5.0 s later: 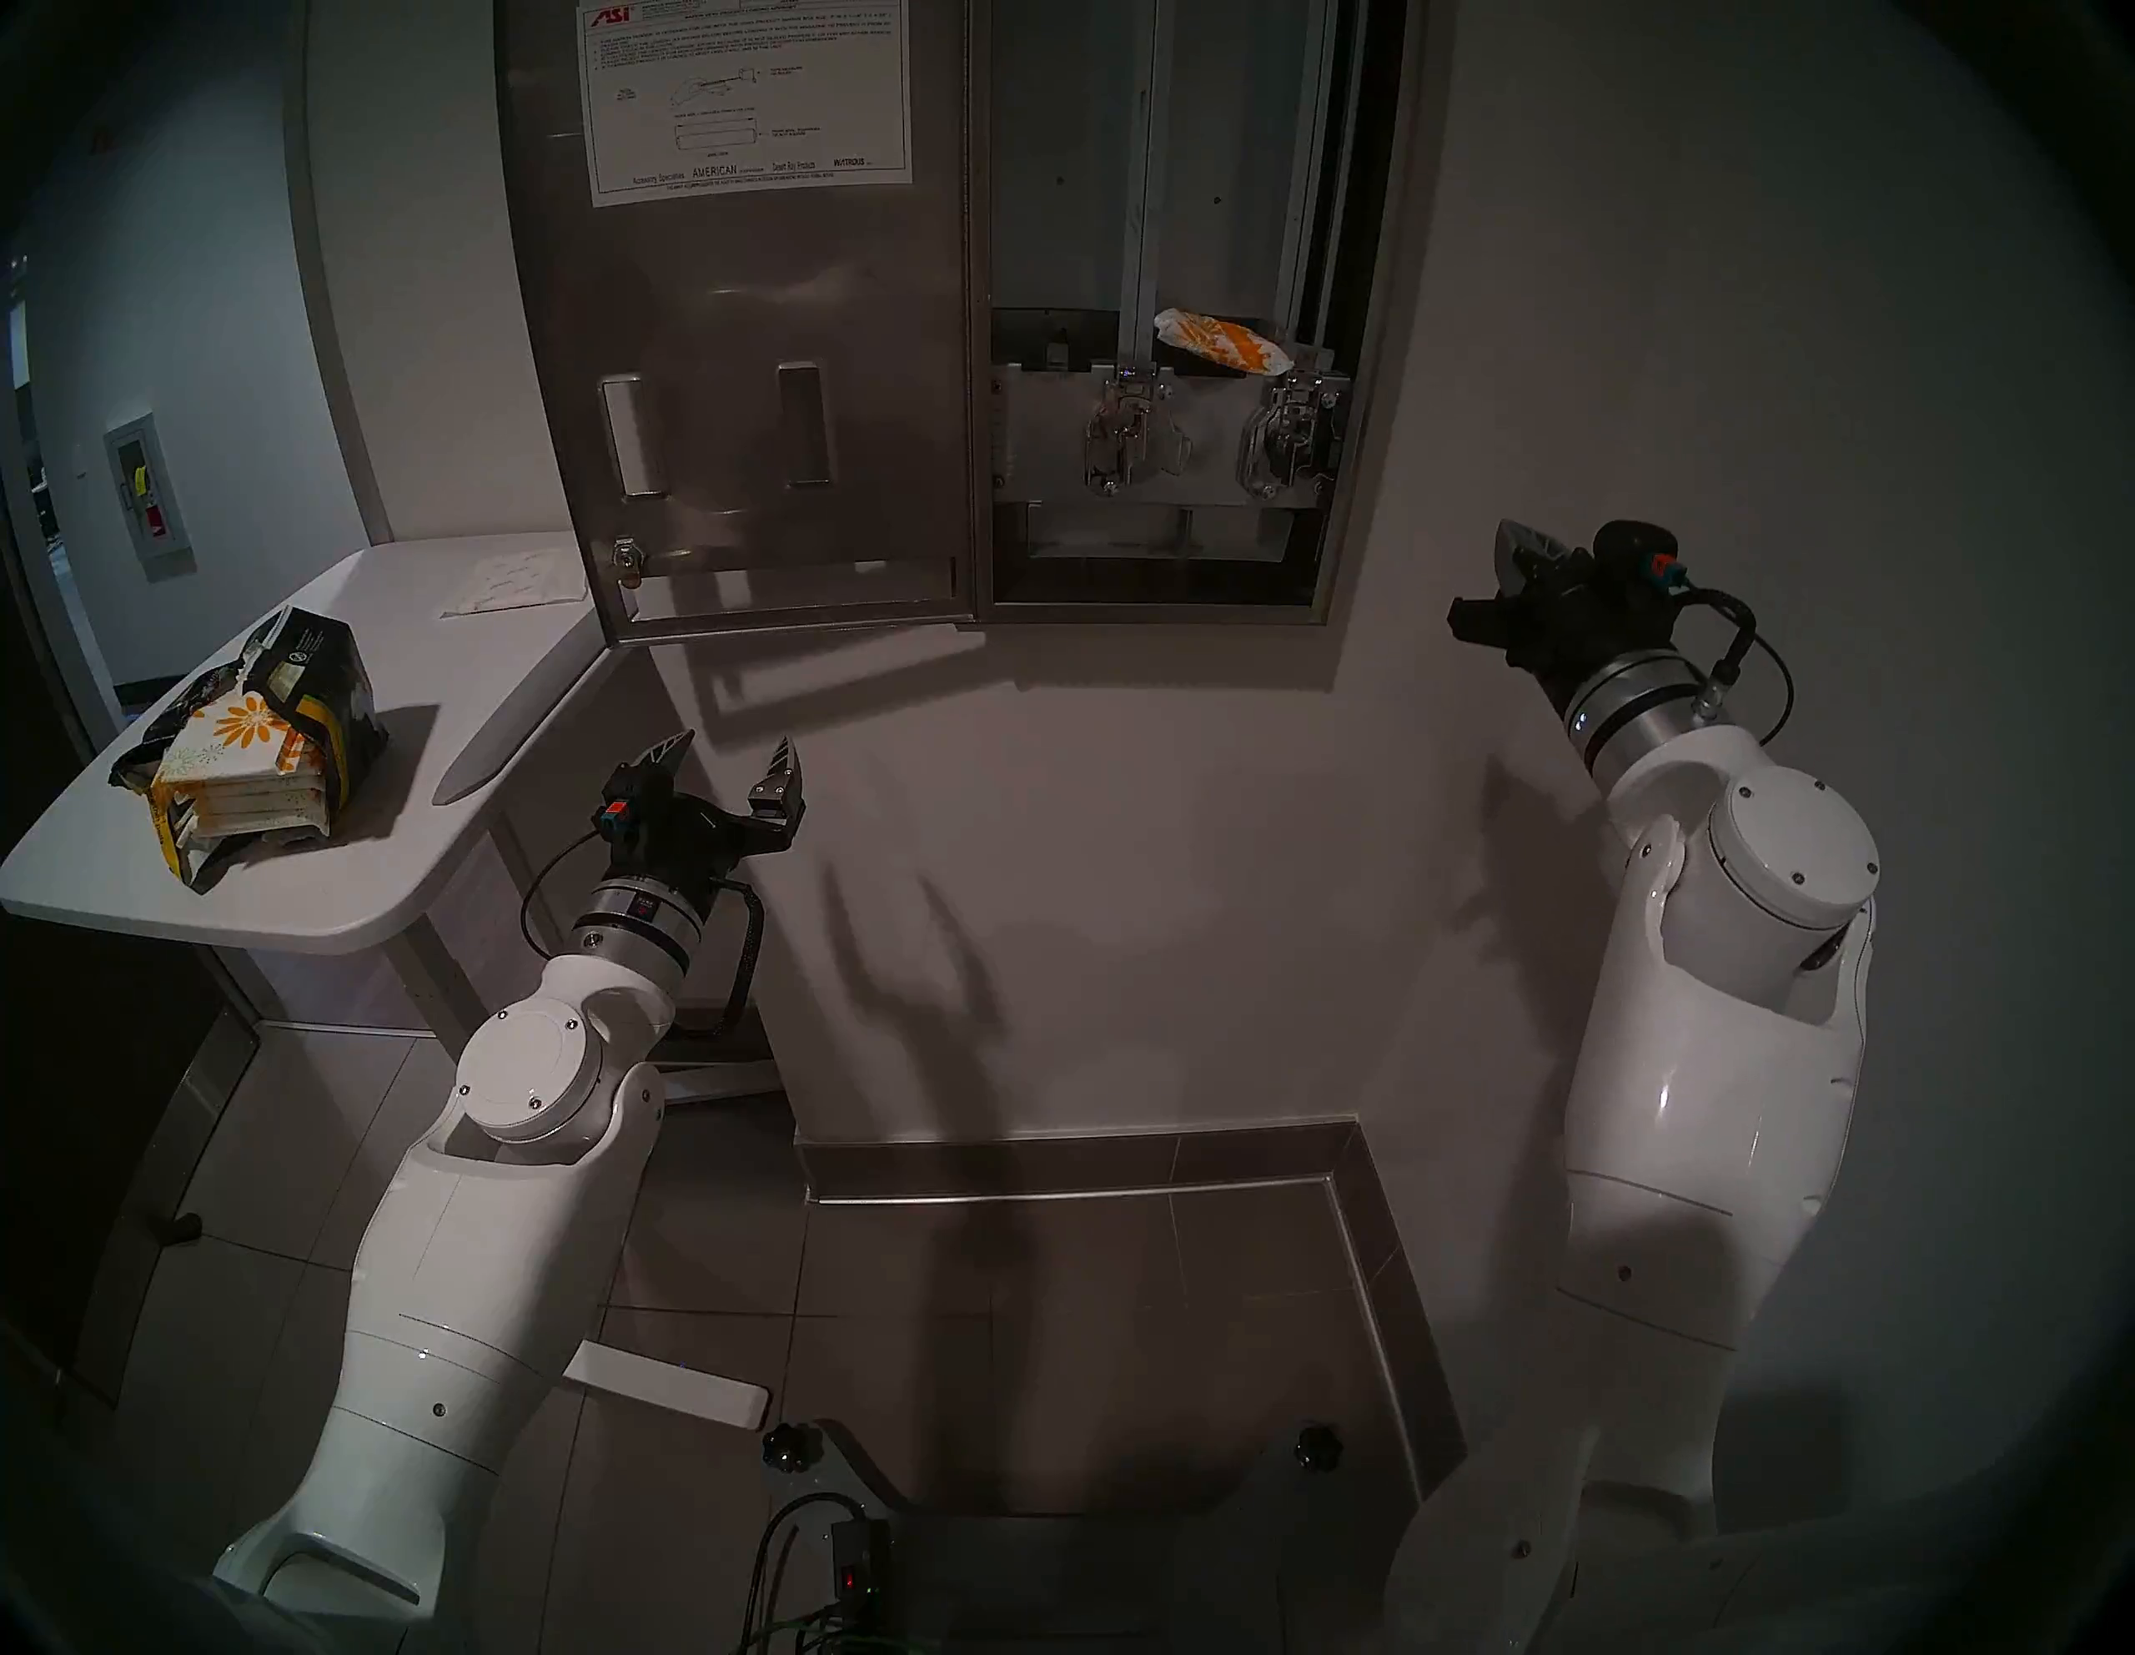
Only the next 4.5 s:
robot's left gripper: (674, 763)/(769, 766) (673, 763)/(769, 766) (673, 763)/(768, 766) (673, 763)/(768, 767) (708, 741)/(803, 751) (724, 657)/(823, 685) (738, 593)/(842, 627) (712, 549)/(822, 591) (688, 544)/(802, 589) (684, 542)/(798, 587)
robot's right gripper: (1534, 554)/(1531, 554) (1521, 645)/(1498, 644) (1550, 676)/(1449, 670) (1541, 679)/(1439, 670) (1532, 683)/(1430, 672) (1528, 686)/(1427, 673) (1537, 690)/(1439, 677) (1547, 690)/(1451, 680) (1479, 644)/(1386, 647) (1380, 488)/(1263, 506)

